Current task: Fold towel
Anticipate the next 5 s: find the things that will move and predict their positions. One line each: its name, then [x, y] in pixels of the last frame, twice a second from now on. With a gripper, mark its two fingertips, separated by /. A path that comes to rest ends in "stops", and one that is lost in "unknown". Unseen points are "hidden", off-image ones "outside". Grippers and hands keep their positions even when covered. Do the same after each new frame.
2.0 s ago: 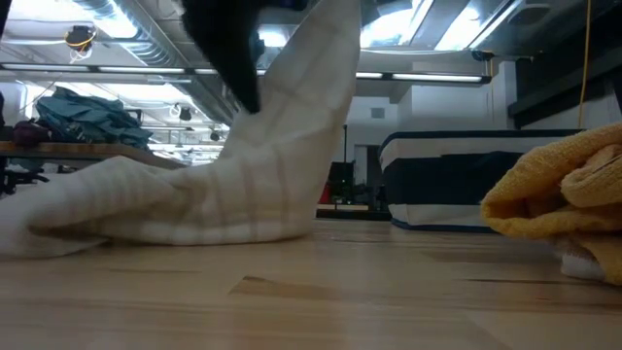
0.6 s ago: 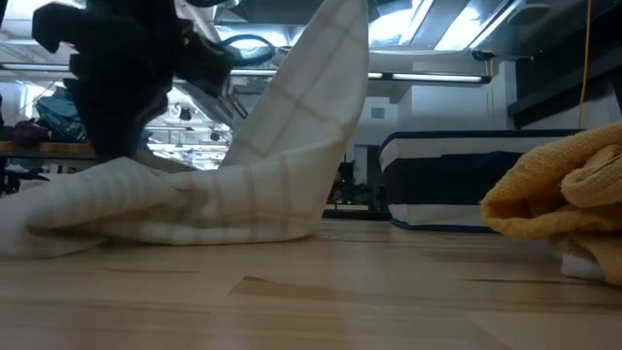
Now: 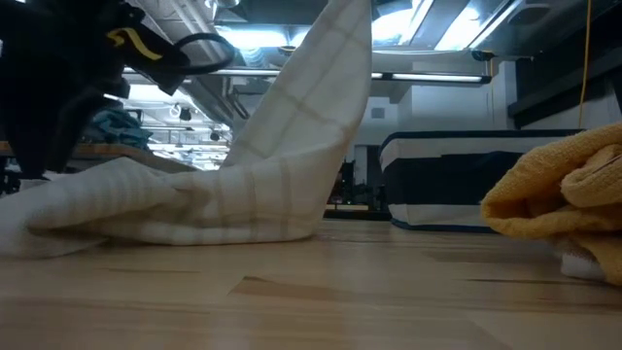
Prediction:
cream plaid towel: [218, 177] [218, 177] [218, 177] [196, 161] [202, 119] [210, 110] [218, 101] [224, 96] [227, 99] [229, 106] [231, 113]
left gripper: [31, 192]/[51, 182] [10, 229]/[42, 224] [23, 227]/[33, 225] [65, 108]/[72, 107] [133, 1]/[139, 1] outside outside outside outside outside outside

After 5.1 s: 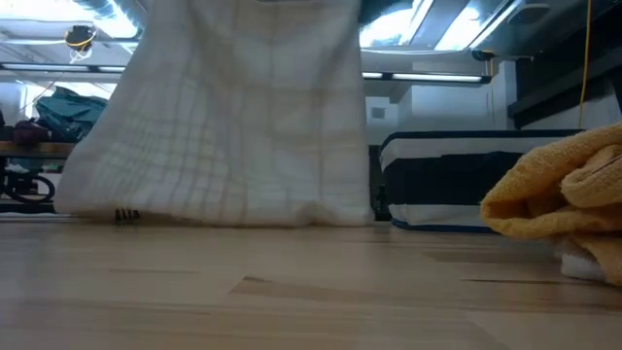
cream plaid towel: [231, 115] [220, 134] [212, 144] [212, 152] [213, 161] [213, 170] [211, 179] [209, 186] [210, 194] [217, 204] [218, 207]
left gripper: outside [127, 15]/[131, 13] [115, 36]/[120, 34] [124, 56]/[129, 55] [130, 79]/[135, 78] [126, 97]/[131, 96] [117, 117]/[122, 116] [111, 129]/[116, 128] [114, 131]/[119, 131] [96, 128]/[102, 127] [94, 127]/[100, 126]
right gripper: [356, 23]/[360, 25] [332, 71]/[336, 74] [324, 90]/[328, 93] [322, 105]/[326, 108] [320, 122]/[324, 125] [318, 138]/[322, 140] [325, 154]/[329, 157] [342, 170]/[347, 172] [353, 174]/[357, 175] [358, 174]/[362, 174] [312, 170]/[320, 172]

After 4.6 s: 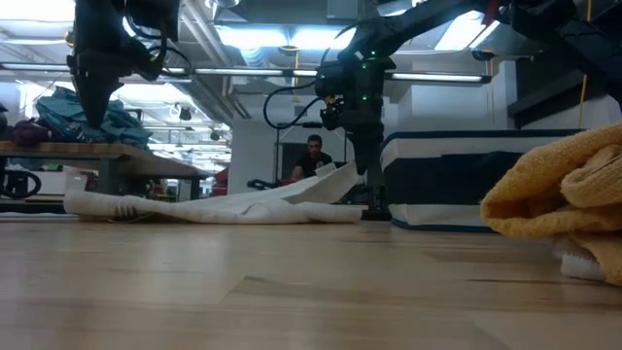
cream plaid towel: [219, 206] [218, 207] [216, 208] [215, 208] [211, 209] [208, 209] [204, 211] [204, 211] [198, 211] [192, 212] [187, 216]
left gripper: [92, 127]/[98, 126] [95, 127]/[100, 126] [97, 127]/[102, 126] [98, 127]/[103, 126] [98, 127]/[103, 126] [86, 124]/[92, 123] [28, 106]/[37, 107] outside outside outside outside
right gripper: [359, 174]/[363, 174] [300, 169]/[309, 171] [242, 164]/[255, 169] [208, 171]/[224, 177] [209, 196]/[228, 201] [216, 216]/[237, 222] [240, 212]/[262, 226] [242, 213]/[262, 226] [241, 211]/[260, 226] [239, 210]/[259, 227] [256, 209]/[276, 229]

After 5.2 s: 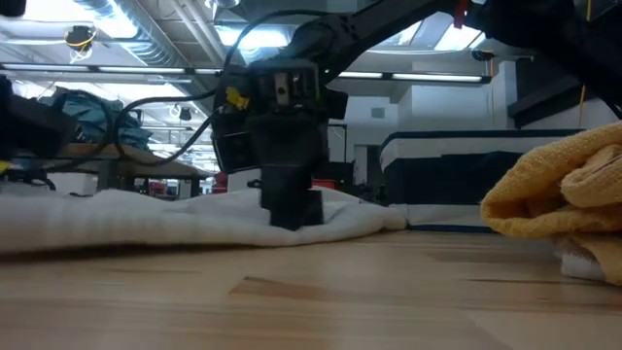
cream plaid towel: [185, 219] [178, 240] [178, 252] [179, 255] [177, 255] [177, 255] [177, 255] [171, 252] [166, 248] [161, 244] [166, 252]
left gripper: outside [0, 231]/[5, 227] [47, 227]/[56, 223] [80, 199]/[89, 197] [83, 192]/[91, 191] [87, 210]/[96, 208] [124, 214]/[136, 211] [132, 214]/[145, 212] [110, 211]/[123, 208] [82, 208]/[95, 204] [25, 232]/[41, 227]
right gripper: [267, 209]/[288, 230] [299, 225]/[336, 239] [309, 233]/[358, 247] [305, 234]/[356, 250] [302, 234]/[351, 251] [299, 234]/[348, 251] [299, 234]/[348, 251] [282, 209]/[315, 247] [301, 203]/[320, 229] [330, 205]/[338, 207] [328, 227]/[336, 226]

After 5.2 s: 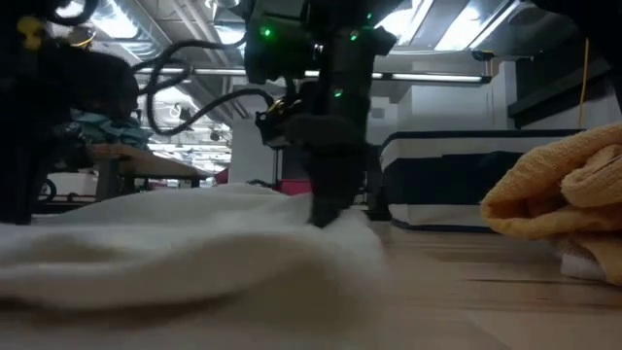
cream plaid towel: [170, 258] [185, 259] [185, 259] [185, 259] [185, 259] [185, 259] [185, 259] [185, 220] [179, 160] [168, 169] [165, 188]
left gripper: [4, 239]/[19, 234] [49, 199]/[65, 198] outside outside outside outside outside outside outside outside [63, 144]/[73, 139]
right gripper: [316, 227]/[325, 227] [298, 197]/[307, 195] [301, 176]/[328, 161] [304, 154]/[349, 126] [306, 132]/[369, 91] [321, 268]/[387, 326] [321, 292]/[354, 326] [335, 306]/[363, 334] outside [307, 93]/[319, 86] [294, 128]/[302, 125]

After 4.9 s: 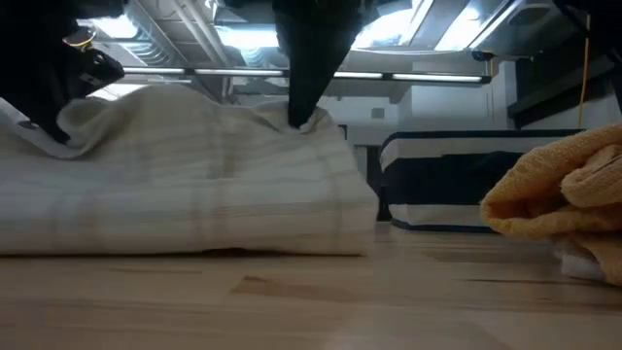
cream plaid towel: [165, 185] [162, 202] [160, 213] [160, 213] [160, 214] [164, 203] [160, 160] [144, 127] [142, 132] [144, 142] [145, 152]
left gripper: [60, 143]/[70, 138] [73, 146]/[88, 145] [48, 149]/[62, 148] [0, 151]/[8, 146] outside outside outside outside outside outside outside
right gripper: [294, 127]/[302, 124] [294, 130]/[302, 127] [284, 137]/[291, 136] [281, 180]/[293, 194] [300, 238]/[315, 265] [299, 201]/[309, 215] [296, 134]/[307, 146] outside [268, 36]/[277, 31] stops

